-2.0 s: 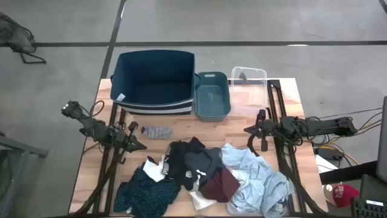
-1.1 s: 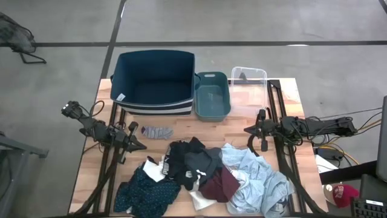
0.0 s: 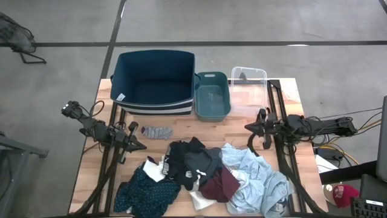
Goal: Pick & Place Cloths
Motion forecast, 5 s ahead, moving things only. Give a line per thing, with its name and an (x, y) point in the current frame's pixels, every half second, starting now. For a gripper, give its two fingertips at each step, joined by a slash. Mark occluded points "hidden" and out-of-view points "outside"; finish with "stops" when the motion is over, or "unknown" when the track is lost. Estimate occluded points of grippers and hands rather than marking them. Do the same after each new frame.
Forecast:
slate blue underwear: (203, 165) (203, 165) (203, 165) (203, 165) (203, 165) (202, 165) (200, 160) (203, 148) (224, 117) (244, 91) (250, 78)
robot's right gripper: (245, 127)/(245, 127) (241, 136)/(241, 136) (236, 145)/(236, 145) (216, 157)/(215, 153) (199, 172)/(197, 163) (195, 171)/(194, 167) (200, 154)/(200, 154) (212, 138)/(212, 138) (230, 106)/(230, 106) (257, 74)/(257, 74) (258, 63)/(258, 63)

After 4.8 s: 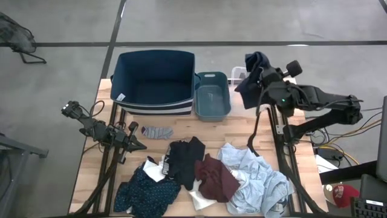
slate blue underwear: (253, 80) (245, 75) (244, 82) (244, 93) stops
robot's right gripper: (264, 63)/(264, 63) (252, 64)/(252, 64) (251, 76)/(251, 76) (251, 90)/(251, 90) (256, 90)/(256, 90) (256, 89)/(258, 87) (242, 105)/(246, 100) (221, 133)/(221, 125) (215, 169)/(213, 161) (209, 184)/(206, 174) (208, 187)/(205, 178)

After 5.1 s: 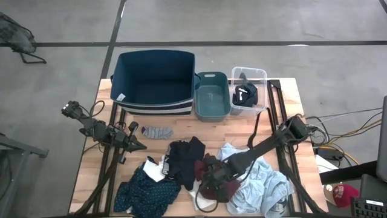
maroon underwear: (216, 180) (216, 180) (216, 179) (217, 167) (222, 142) (236, 114) (244, 94) (249, 81) (249, 81) (247, 88) (246, 94)
robot's right gripper: (208, 187)/(206, 178) (206, 184)/(206, 181) (207, 181)/(207, 181) (214, 157)/(214, 157) (224, 131)/(224, 131) (243, 98)/(243, 98) (253, 77)/(254, 76) (261, 58)/(261, 58) (257, 60)/(257, 60) (254, 70)/(255, 70) (249, 84)/(250, 84)

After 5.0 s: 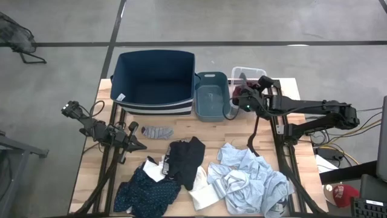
robot's right gripper: (249, 84)/(250, 84) (246, 90)/(247, 89) (243, 89)/(248, 84) (246, 77)/(257, 71) (255, 89)/(265, 84) (250, 101)/(257, 96) (243, 83)/(251, 78) (245, 92)/(251, 88) (230, 107)/(231, 104) (210, 133)/(211, 129) (195, 153)/(195, 143)

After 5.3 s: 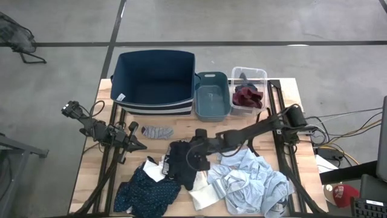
black underwear with lettered waistband: (184, 161) (184, 161) (191, 156) (197, 150) (211, 133) (244, 90) (251, 76) (246, 82) (244, 90) stops
robot's right gripper: (190, 159)/(190, 147) (187, 163)/(187, 154) (191, 159)/(191, 158) (198, 150)/(198, 150) (218, 116)/(218, 116) (253, 72)/(253, 72) (266, 50)/(266, 50) (244, 71)/(244, 71) (250, 84)/(250, 84) (250, 89)/(250, 88) (252, 84)/(256, 80)

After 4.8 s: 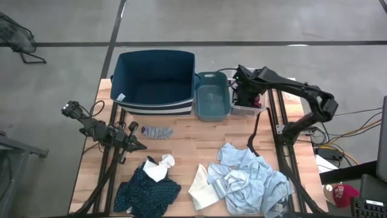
white sock: (158, 168) (158, 168) (158, 168) (158, 168) (158, 168) (158, 168) (158, 168) (158, 168) (160, 167) (163, 166) (182, 156)
robot's left gripper: (147, 149)/(147, 149) (146, 149)/(146, 149) (147, 149)/(147, 149) (135, 138)/(135, 138) (147, 147)/(147, 147) (158, 151)/(158, 151) (164, 147)/(163, 157) (162, 157)/(163, 168) (157, 163)/(159, 173) (162, 167)/(162, 168) (181, 152)/(181, 153)
robot's right gripper: (252, 85)/(254, 83) (244, 86)/(250, 81) (225, 112)/(228, 106) (214, 134)/(214, 129) (208, 139)/(208, 136) (210, 150)/(210, 149) stops

